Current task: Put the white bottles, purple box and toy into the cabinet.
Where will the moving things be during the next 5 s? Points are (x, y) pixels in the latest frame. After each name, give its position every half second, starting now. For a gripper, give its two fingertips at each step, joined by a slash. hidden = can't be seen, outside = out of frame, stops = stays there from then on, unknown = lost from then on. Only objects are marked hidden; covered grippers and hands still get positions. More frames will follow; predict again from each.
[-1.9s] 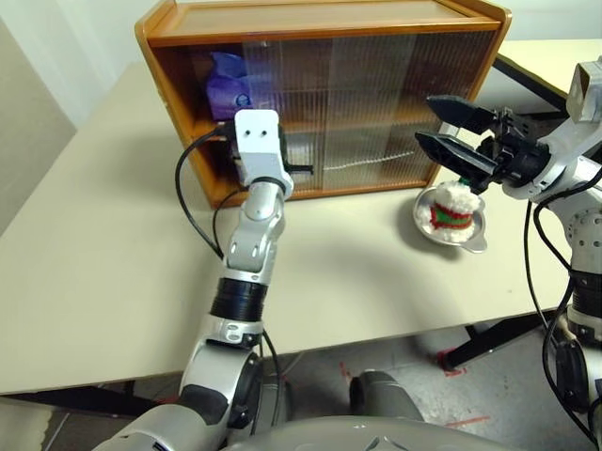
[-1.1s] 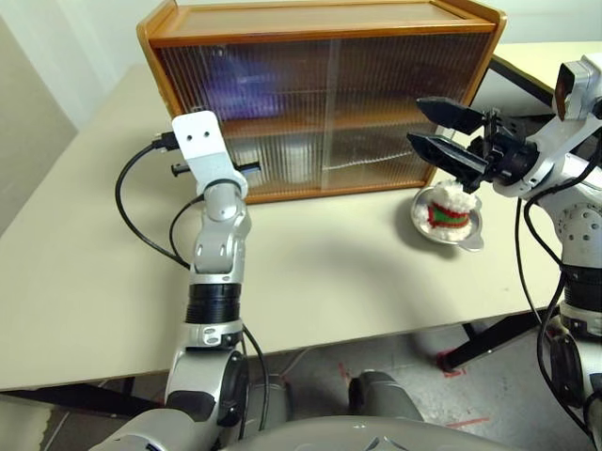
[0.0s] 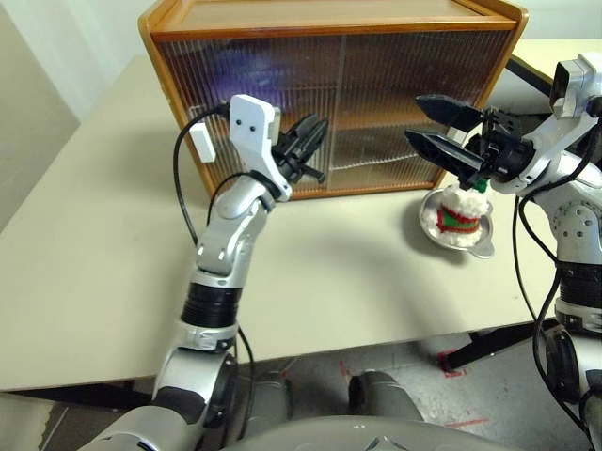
ribbed glass sliding door: (261, 115) (257, 116) (255, 116) (255, 116) (255, 116) (253, 116) (250, 116) (250, 116) (256, 116) (256, 117) (241, 120)
ribbed glass sliding door: (404, 108) (399, 108) (397, 107) (397, 107) (382, 108) (350, 110) (312, 113) (273, 116) (278, 115) (280, 115) (262, 118)
white plush toy with green hat: (460, 213) (457, 212) (455, 211) (455, 211) (452, 209) (451, 209) (451, 209) (451, 209) (456, 211) (458, 213) (441, 207)
steel bowl with handles: (456, 221) (453, 219) (451, 218) (452, 218) (448, 217) (447, 217) (447, 217) (448, 217) (452, 219) (454, 221) (438, 215)
left gripper: (315, 115)/(328, 120) (286, 118)/(304, 141) (262, 120)/(285, 157) (261, 119)/(285, 154) (259, 119)/(284, 154) (258, 118)/(283, 153) (256, 118)/(282, 151) (256, 117)/(283, 151) (261, 118)/(287, 151) (272, 118)/(296, 152) (279, 118)/(302, 151)
right gripper: (416, 98)/(404, 132) (445, 113)/(442, 132) (470, 126)/(474, 132) (469, 126)/(472, 133) (451, 122)/(453, 129) (420, 123)/(421, 130) (383, 129)/(384, 136) (342, 129)/(343, 136) (370, 120)/(364, 129) (466, 113)/(433, 125) (497, 174)/(460, 183)

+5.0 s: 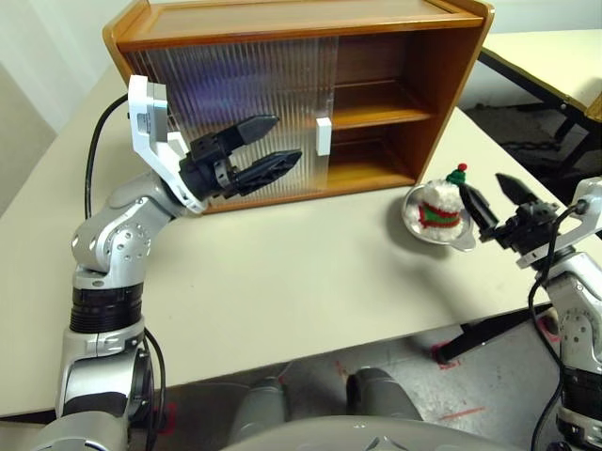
white plush toy with green hat: (441, 207) (445, 208) (443, 207) (444, 191) (449, 165) (422, 101) (411, 90) (399, 82) (385, 81) (375, 84) (378, 86)
right gripper: (497, 174)/(460, 183) (469, 206)/(436, 212) (458, 208)/(442, 212) (457, 192)/(451, 195) (467, 165)/(461, 168) (438, 100)/(433, 102) (426, 86)/(420, 90) (413, 78)/(407, 81) (405, 68)/(395, 72) (430, 52)/(395, 61) (440, 109)/(412, 121)

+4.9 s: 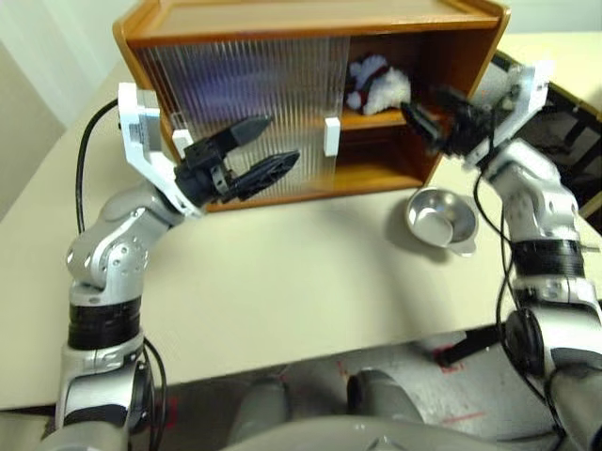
steel bowl with handles: (442, 219) (437, 216) (437, 216) (437, 216) (437, 216) (437, 216) (437, 216) (436, 215) (431, 212) (431, 215) (427, 216)
right gripper: (437, 90)/(402, 104) (452, 183)/(453, 190) (491, 204)/(478, 226) (467, 214)/(456, 241) (500, 218)/(489, 244) (488, 233)/(474, 260) (492, 237)/(476, 263) (472, 226)/(457, 252) (443, 208)/(433, 236) (438, 220)/(434, 234) (431, 227)/(430, 236)

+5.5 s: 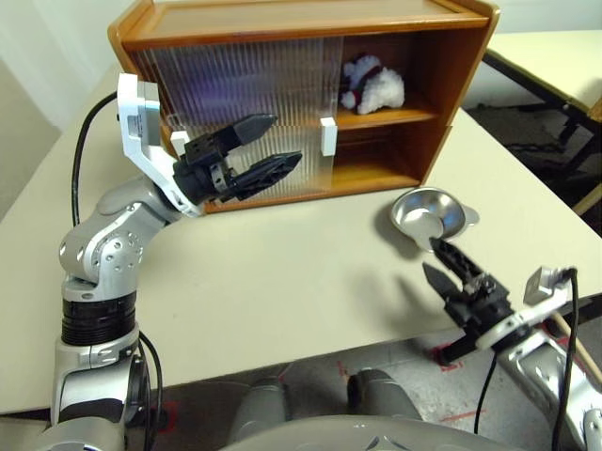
ribbed glass sliding door: (245, 119) (245, 119) (242, 120) (240, 120) (237, 122) (226, 127) (226, 127) (230, 125) (235, 122) (245, 119) (248, 117)
ribbed glass sliding door: (267, 117) (267, 117) (264, 118) (262, 119) (259, 120) (247, 124) (247, 124) (252, 122) (258, 120) (267, 117) (272, 116)
white plush toy with green hat: (373, 86) (373, 86) (370, 86) (368, 84) (365, 85) (351, 88) (351, 89) (357, 87) (363, 86) (374, 86) (379, 85)
steel bowl with handles: (429, 217) (427, 217) (425, 216) (423, 215) (423, 214) (411, 211) (410, 212) (415, 213) (420, 214) (428, 217) (433, 219)
left gripper: (277, 116)/(303, 153) (276, 116)/(301, 152) (272, 115)/(298, 151) (276, 114)/(302, 150) (285, 115)/(309, 150) (288, 115)/(311, 150) (289, 112)/(311, 148) (287, 112)/(310, 148) (282, 114)/(307, 149) (279, 115)/(305, 151) (275, 114)/(303, 149)
right gripper: (430, 238)/(422, 263) (424, 249)/(419, 273) (445, 244)/(442, 266) (514, 216)/(512, 235) (578, 183)/(573, 200) outside outside (542, 211)/(529, 237) (511, 205)/(503, 230) (492, 201)/(485, 227) (488, 199)/(483, 225)

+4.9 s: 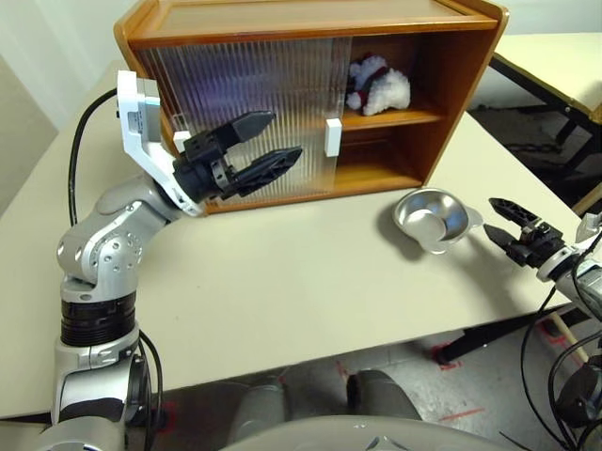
ribbed glass sliding door: (248, 117) (248, 117) (248, 117) (248, 117) (251, 115) (252, 114) (253, 113) (254, 112) (258, 111) (276, 110) (279, 110)
ribbed glass sliding door: (272, 116) (272, 116) (272, 116) (272, 116) (275, 113) (277, 112) (278, 111) (279, 111) (283, 110) (301, 109) (304, 109)
white plush toy with green hat: (379, 86) (379, 84) (380, 82) (381, 82) (385, 81) (387, 80) (388, 79) (389, 79) (394, 80) (414, 82) (416, 83)
steel bowl with handles: (433, 219) (433, 219) (434, 219) (434, 217) (430, 209) (422, 198) (413, 180) (385, 161) (379, 155) (382, 150) (391, 150)
left gripper: (276, 114)/(303, 148) (275, 115)/(303, 150) (274, 117)/(302, 151) (273, 117)/(300, 151) (272, 116)/(300, 149) (271, 114)/(299, 147) (271, 112)/(298, 146) (265, 110)/(293, 144) (256, 108)/(286, 144) (241, 107)/(275, 143) (240, 105)/(274, 141)
right gripper: (489, 199)/(483, 225) (486, 200)/(480, 225) (480, 200)/(475, 227) (476, 206)/(475, 223) (472, 197)/(474, 206) (465, 189)/(467, 198) (457, 174)/(457, 182) (424, 157)/(422, 166) (414, 154)/(412, 161) (416, 149)/(414, 157) (426, 150)/(423, 158)

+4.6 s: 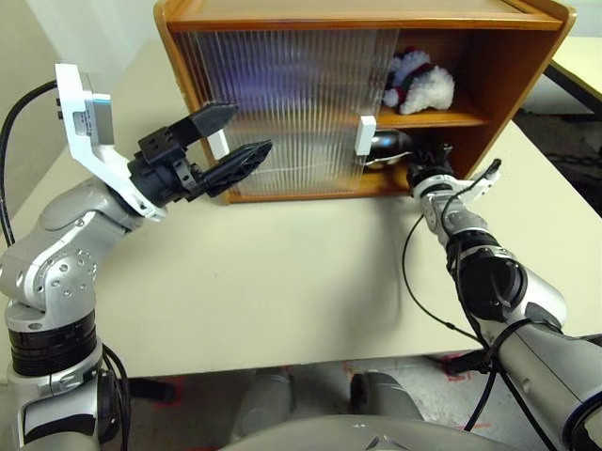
ribbed glass sliding door: (280, 110) (278, 110) (278, 110) (273, 112) (262, 114) (253, 116) (263, 116) stops
ribbed glass sliding door: (306, 109) (304, 109) (304, 109) (298, 111) (287, 113) (277, 116) (288, 115) (293, 114) (338, 112) (380, 110) (400, 109)
white plush toy with green hat: (419, 83) (416, 83) (416, 83) (410, 83) (397, 83) (386, 85) (395, 86) stops
left gripper: (238, 107)/(273, 143) (241, 104)/(275, 140) (248, 102)/(280, 139) (257, 103)/(288, 139) (260, 99)/(290, 136) (259, 102)/(289, 137) (260, 102)/(289, 138) (258, 101)/(288, 137) (260, 102)/(290, 136) stops
right gripper: (418, 148)/(415, 156) (428, 150)/(425, 159) (436, 146)/(427, 165) (447, 137)/(435, 166) (424, 152)/(418, 176) (370, 181)/(371, 188) (308, 152)/(309, 158) (334, 132)/(335, 138) (381, 127)/(382, 134) (422, 124)/(422, 131) (443, 122)/(443, 130)

